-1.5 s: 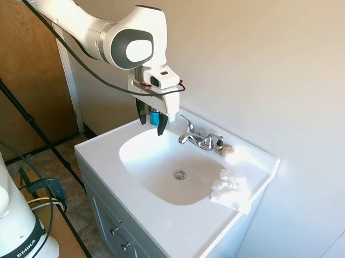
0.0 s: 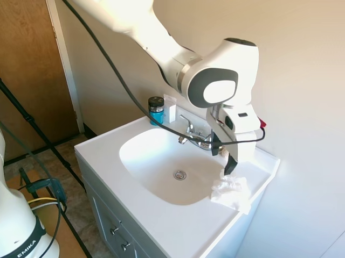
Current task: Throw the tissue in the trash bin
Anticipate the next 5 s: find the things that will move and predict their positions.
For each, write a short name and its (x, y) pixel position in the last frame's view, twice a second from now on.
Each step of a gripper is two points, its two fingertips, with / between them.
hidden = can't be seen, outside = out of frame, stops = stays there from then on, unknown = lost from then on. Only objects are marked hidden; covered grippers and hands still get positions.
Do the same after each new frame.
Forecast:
crumpled white tissue: (231, 192) (231, 192) (230, 192) (230, 191) (228, 189) (226, 169) (200, 123) (134, 91) (110, 108) (109, 120) (108, 127)
robot gripper: (215, 155)/(226, 175) (223, 167)/(233, 187) (224, 174)/(233, 191) (225, 179)/(230, 193) (225, 182)/(228, 191) (225, 165)/(227, 168) (200, 120)/(201, 121) (134, 90)/(135, 91) (110, 106)/(111, 108) (109, 119)/(110, 120) (107, 123)/(110, 126)

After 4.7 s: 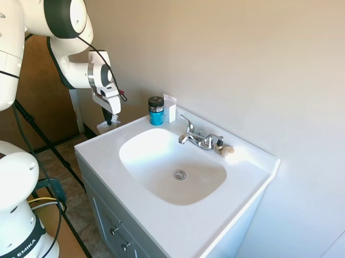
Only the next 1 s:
robot gripper: (108, 124)/(109, 125) (106, 119)/(111, 123) (105, 111)/(112, 117)

